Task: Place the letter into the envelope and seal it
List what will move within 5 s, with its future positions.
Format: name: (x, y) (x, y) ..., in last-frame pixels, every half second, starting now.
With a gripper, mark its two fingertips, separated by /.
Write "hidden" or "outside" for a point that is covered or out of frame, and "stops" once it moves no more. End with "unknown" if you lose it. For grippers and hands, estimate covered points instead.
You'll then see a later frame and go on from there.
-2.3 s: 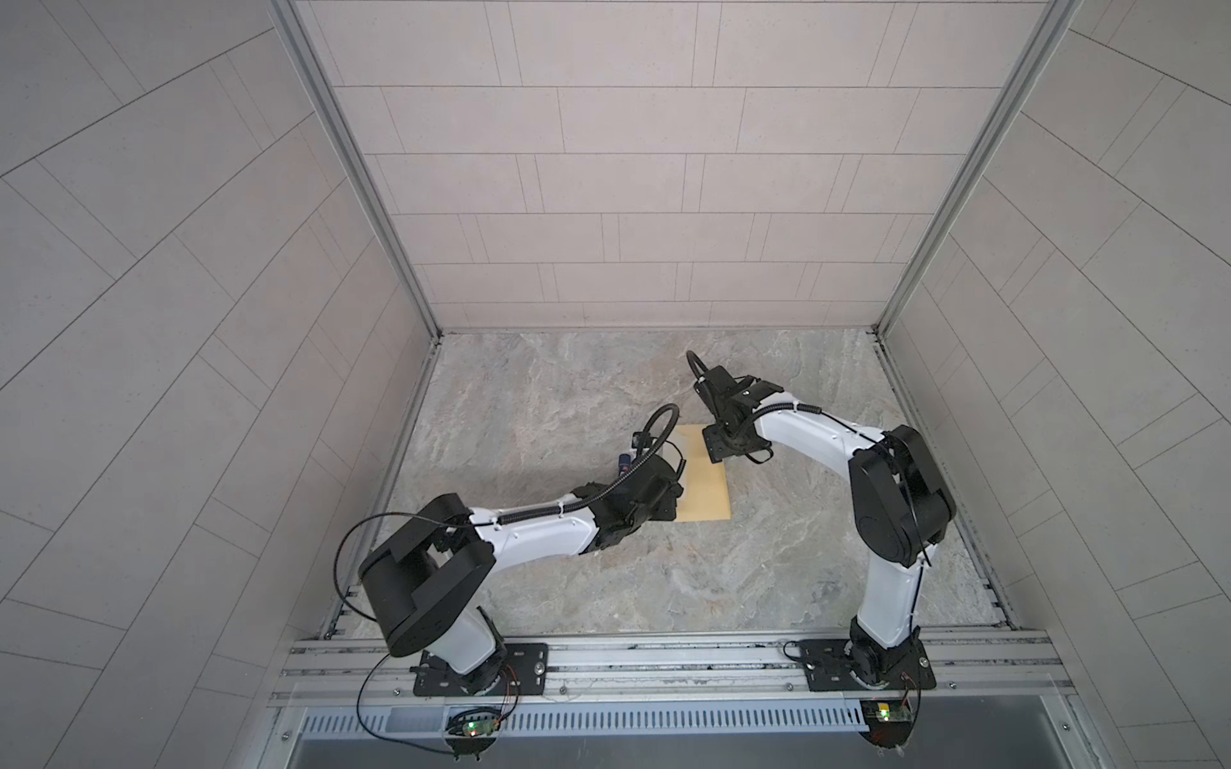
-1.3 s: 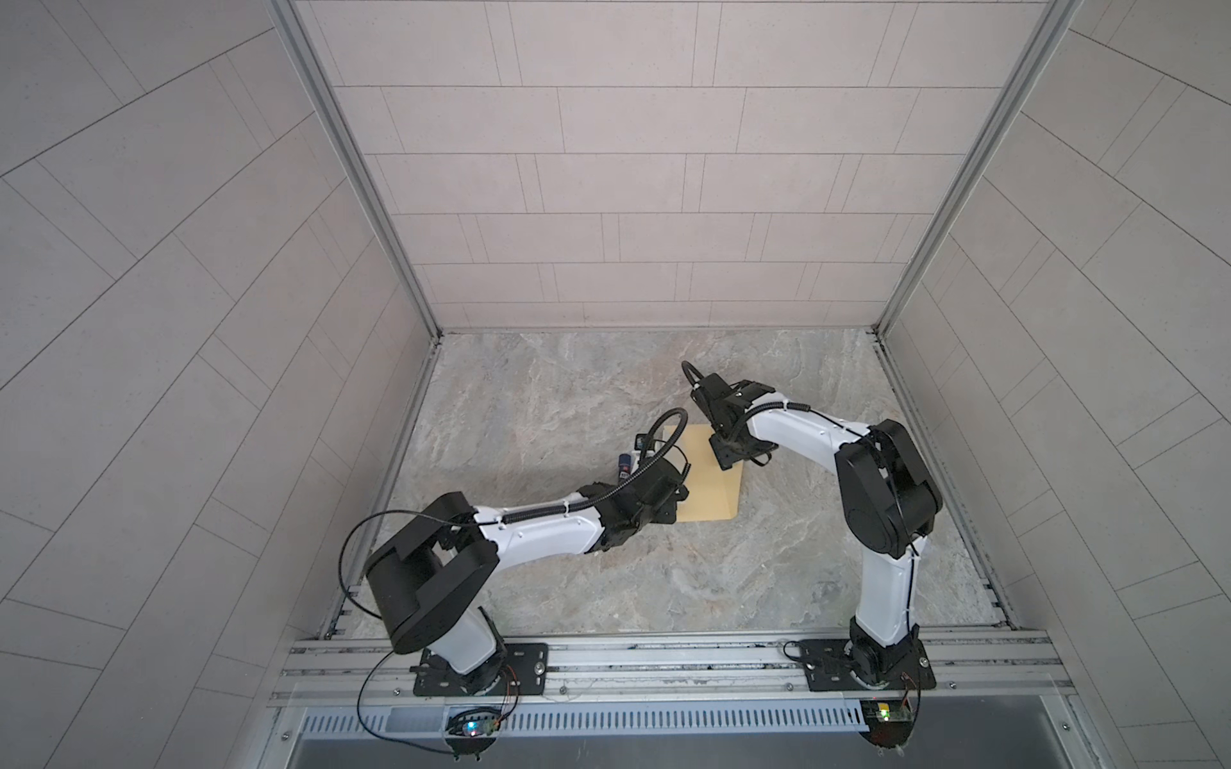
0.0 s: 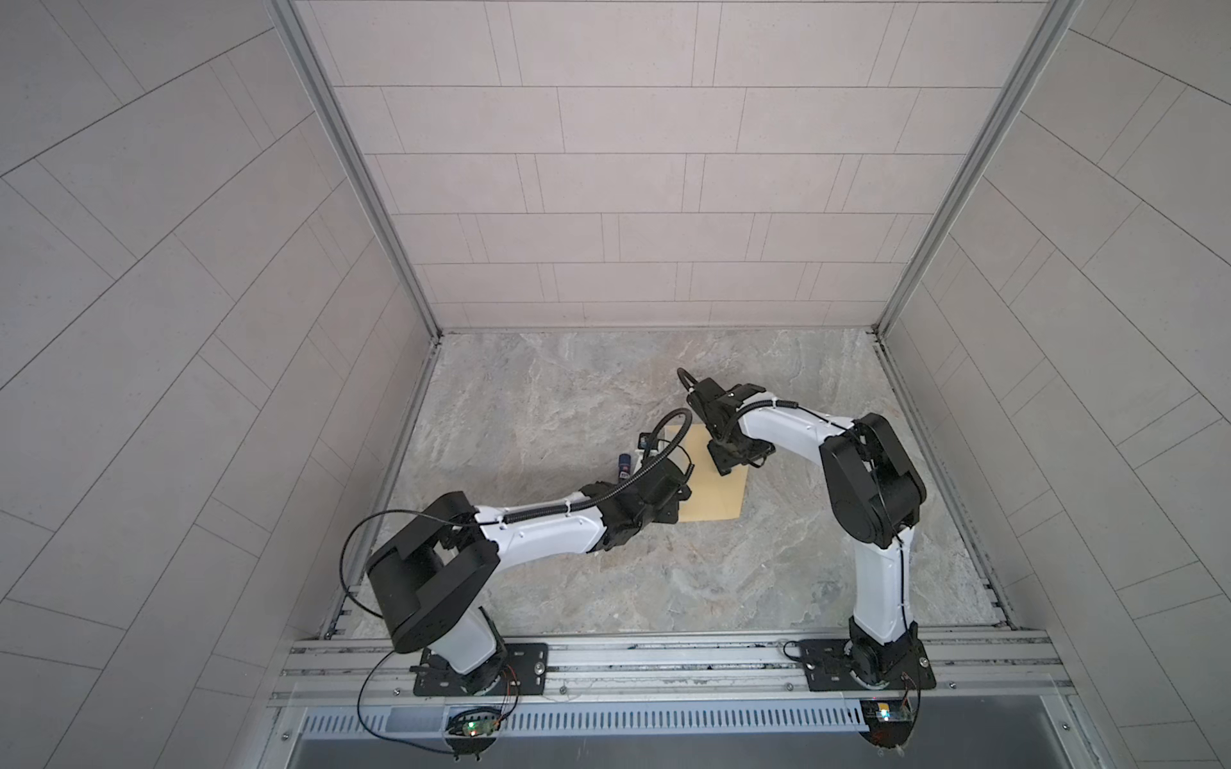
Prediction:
white folded letter: hidden (683, 419) (681, 397) (682, 377) (686, 369) (691, 375) (697, 386) (711, 404) (732, 432) (741, 446) (741, 448)
left gripper: (681, 498)/(683, 490) (679, 470)/(678, 463) (678, 434)/(675, 427) (682, 415)/(678, 409) (688, 409)/(684, 403) (688, 415)/(684, 409) (689, 425)/(684, 418) (692, 440)/(683, 431) (691, 460)/(684, 452) (692, 474)/(688, 467) (693, 481)/(690, 473)
right gripper: (723, 475)/(719, 467) (724, 441)/(719, 423) (731, 401)/(730, 387) (726, 383)/(729, 376) (711, 378)/(716, 372) (707, 377)/(711, 371) (708, 381)/(712, 376) (719, 398)/(723, 392) (736, 423)/(739, 417) (742, 437)/(743, 431) (741, 437)/(743, 432)

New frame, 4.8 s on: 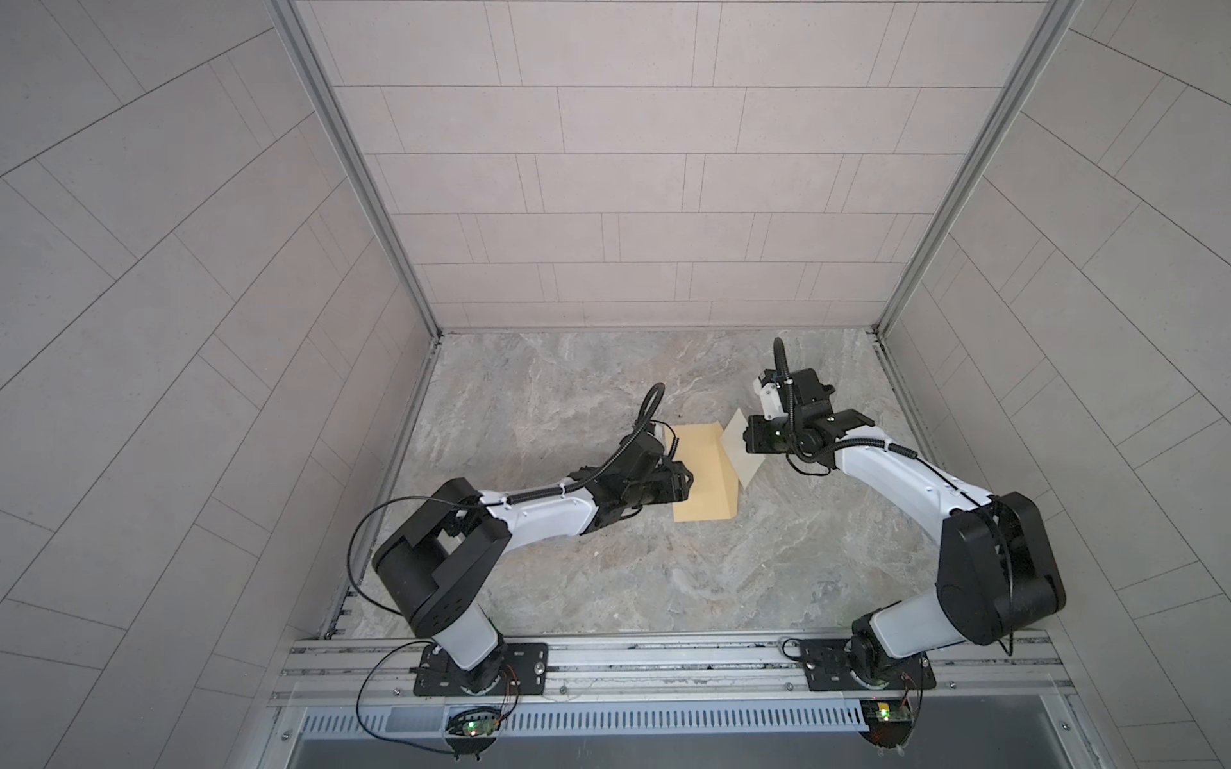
right gripper: (742, 438)/(744, 433) (741, 437)/(742, 431) (741, 443)/(742, 438) (740, 453)/(742, 447) (738, 459)/(740, 453) (736, 455)/(738, 450) (732, 456)/(734, 450) (727, 459)/(729, 453) (720, 461)/(722, 456) (716, 463)/(718, 457) (708, 456)/(710, 450)

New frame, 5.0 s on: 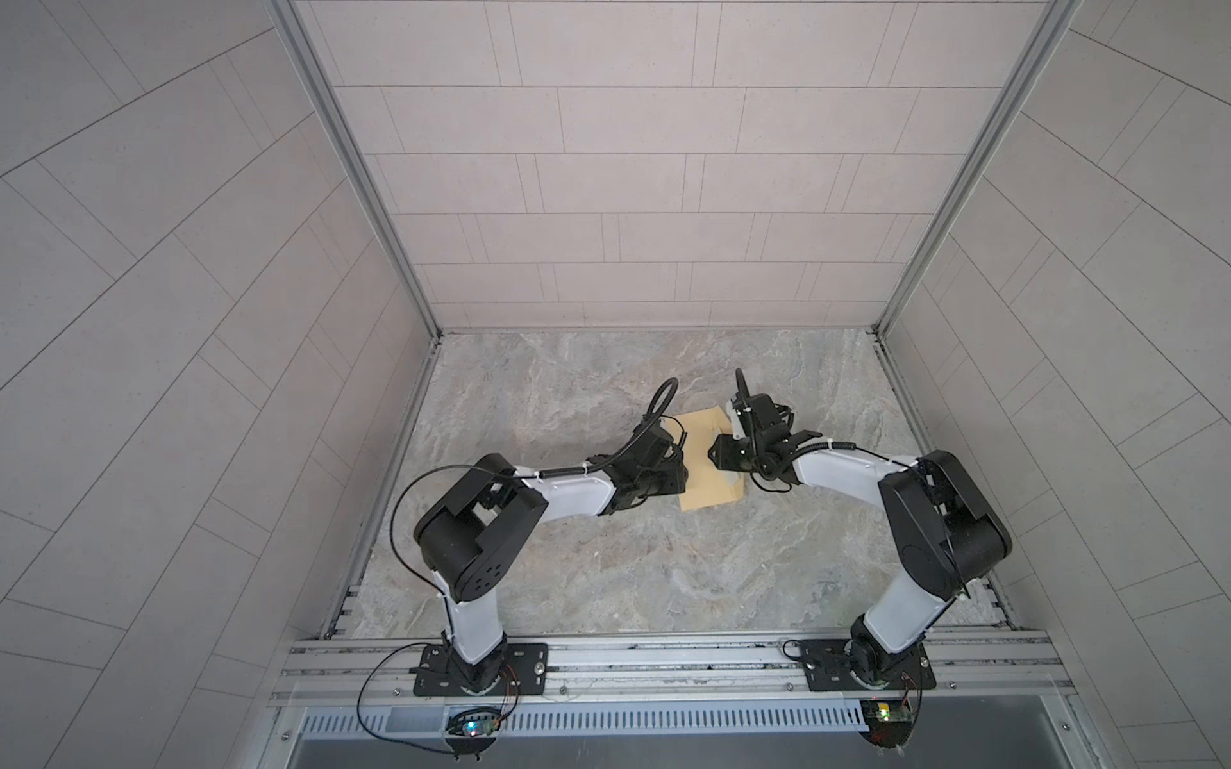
right gripper: (708, 456)/(710, 450) (716, 473)/(714, 456) (712, 479)/(706, 459) (708, 483)/(702, 463) (718, 481)/(715, 463) (729, 479)/(727, 463) (726, 475)/(724, 467) (722, 473)/(722, 467) stops

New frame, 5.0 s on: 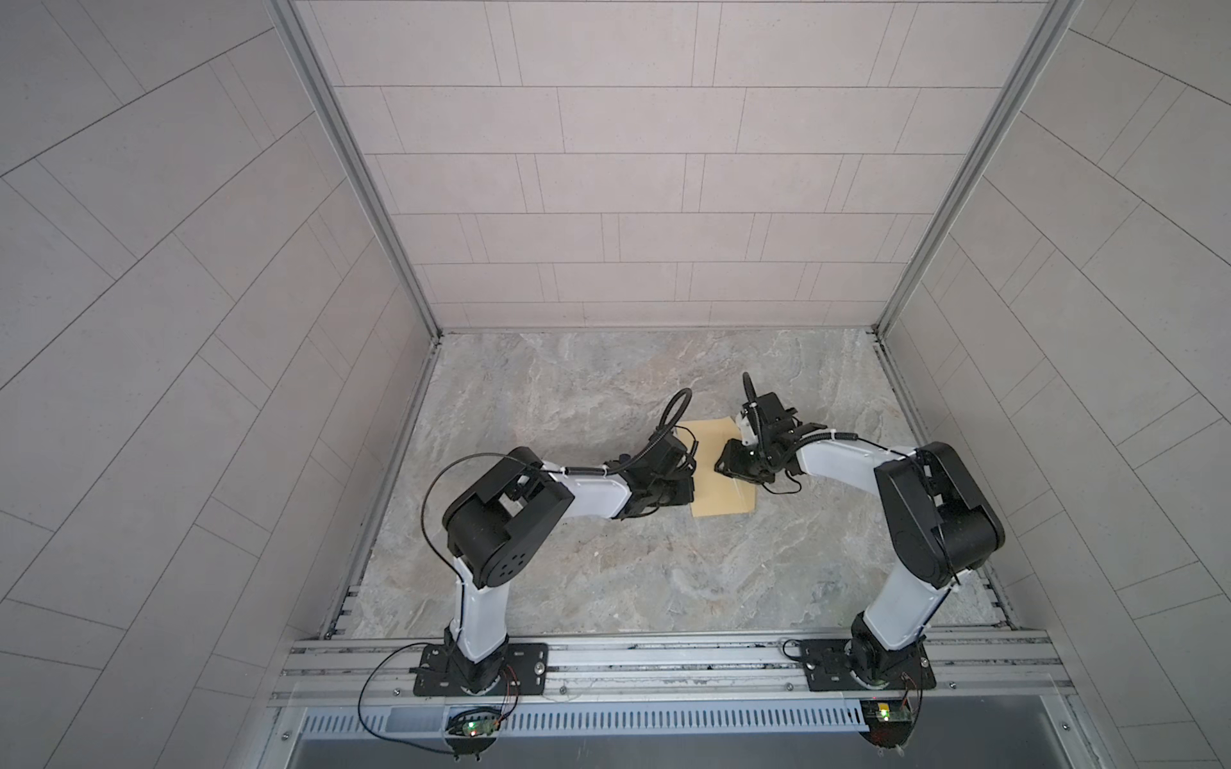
left gripper: (692, 490)/(690, 483) (692, 490)/(690, 483) (691, 484)/(687, 475) (683, 444)/(671, 440) (665, 431)/(647, 427) (644, 425)/(621, 421) (635, 444)/(610, 440) (635, 459)/(610, 458) (635, 472)/(610, 470) (634, 479)/(612, 478) (632, 483)/(614, 481)
right gripper: (716, 471)/(716, 465) (714, 471)/(714, 465) (710, 468)/(710, 460) (719, 434)/(723, 426) (734, 434)/(738, 426) (750, 442)/(754, 434) (748, 442)/(752, 434) (746, 446)/(750, 440) stops

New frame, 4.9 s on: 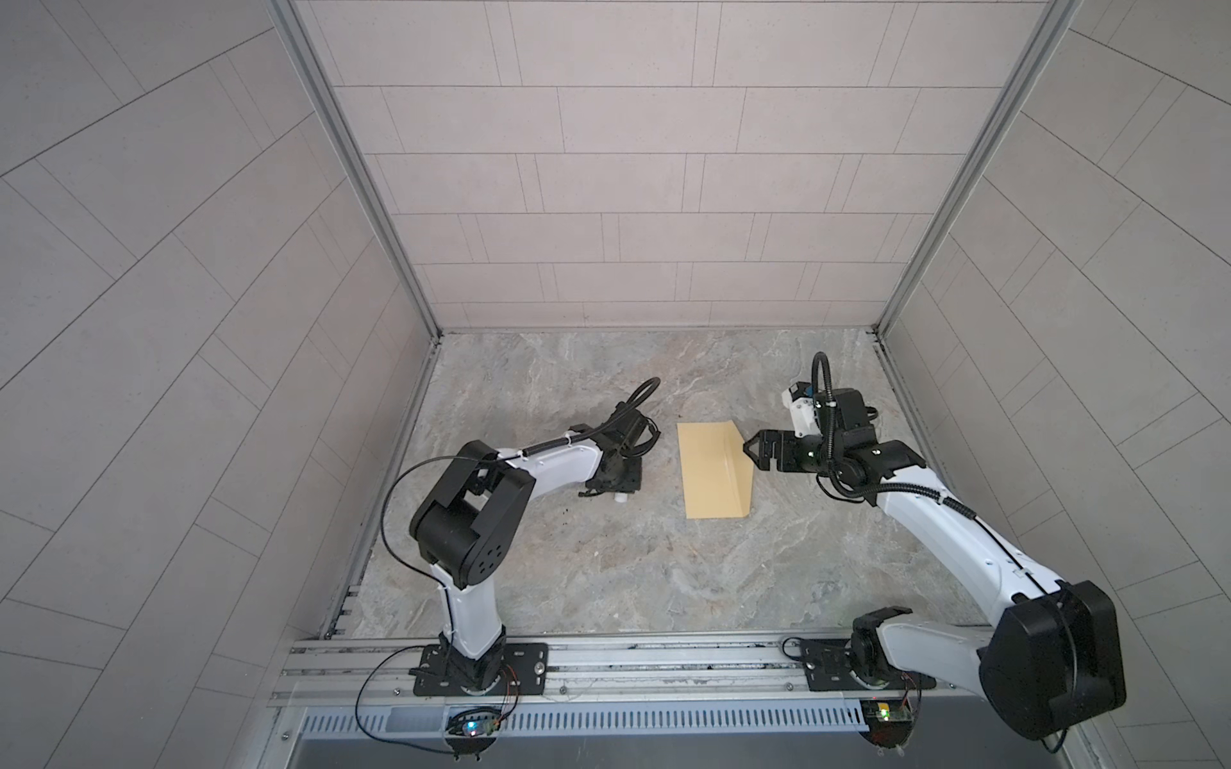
glue stick: (623, 481) (623, 481) (631, 436) (640, 444) (649, 451) (652, 457) (652, 458) (652, 458) (661, 462) stops
dark blue glue cap: hidden hidden (639, 415) (652, 427) (665, 438) (669, 445) (671, 448) (673, 448) (682, 453) (689, 456) (701, 444)
left gripper: (633, 483)/(614, 481) (631, 483)/(615, 481) (640, 436)/(625, 433) (647, 447)/(633, 440) (654, 458)/(642, 447) (656, 464)/(644, 453) (656, 465)/(644, 454) (656, 465)/(644, 454) (664, 470)/(654, 457) stops
right gripper: (742, 450)/(746, 444) (741, 450)/(744, 444) (737, 444)/(741, 438) (712, 444)/(713, 436) (687, 444)/(684, 433) (672, 451)/(666, 438) (669, 454)/(664, 443) (669, 454)/(665, 444) (679, 458)/(675, 449) (683, 461)/(681, 452) (696, 448)/(694, 440)

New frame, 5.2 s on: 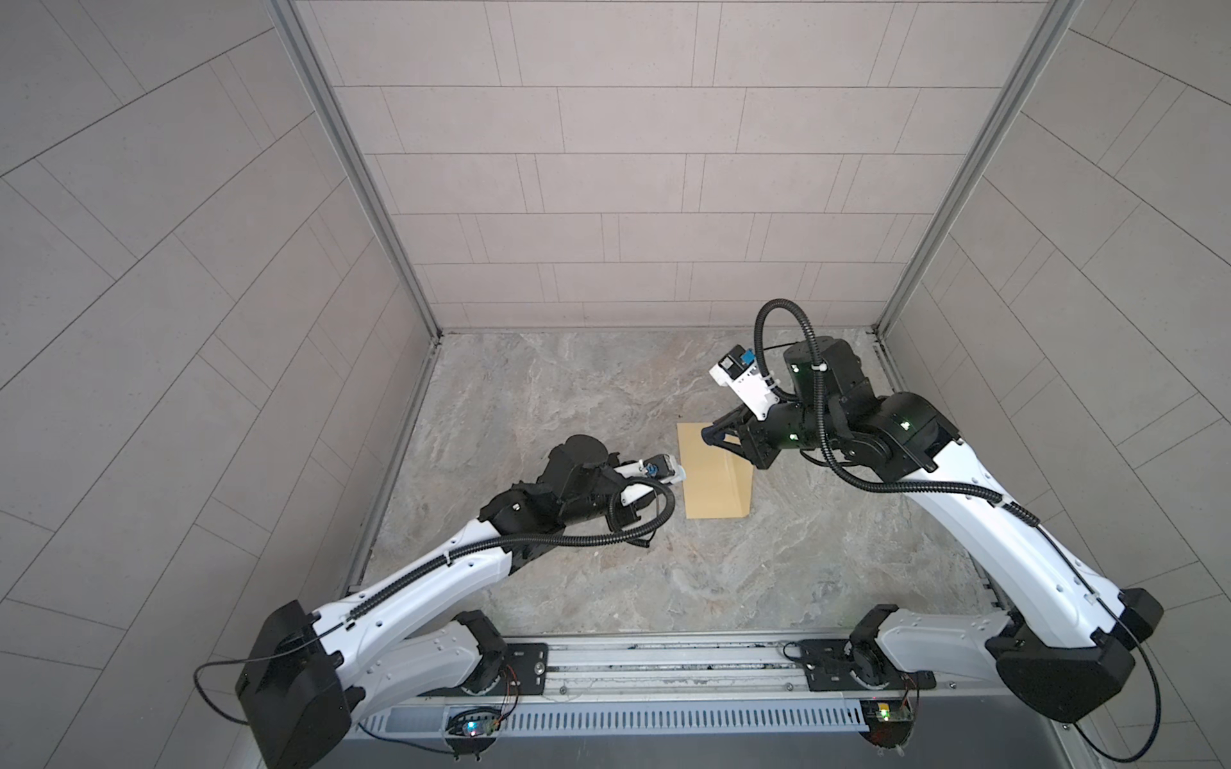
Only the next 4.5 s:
glue stick: (664, 475) (656, 467) (650, 452) (650, 450) (650, 448) (650, 448) (650, 444) (649, 424) (655, 419) (662, 419)
dark blue glue cap: (708, 434) hidden hidden hidden hidden (758, 415) (758, 415) (758, 415) hidden hidden
left gripper: (665, 483)/(658, 467) (662, 475)/(650, 461) (660, 458)/(644, 448) (660, 456)/(644, 446) (660, 454)/(644, 444) (660, 454)/(644, 444) (660, 450)/(644, 440) (661, 431)/(644, 422) (667, 426)/(650, 418) (671, 429)/(656, 421)
right gripper: (704, 438)/(702, 431) (731, 419)/(727, 411) (756, 409)/(752, 402) (758, 404)/(754, 396) (758, 415)/(750, 408) (760, 419)/(752, 409) (758, 421)/(748, 404) (742, 381)/(743, 368) (689, 393)/(707, 377) (658, 409)/(673, 394)

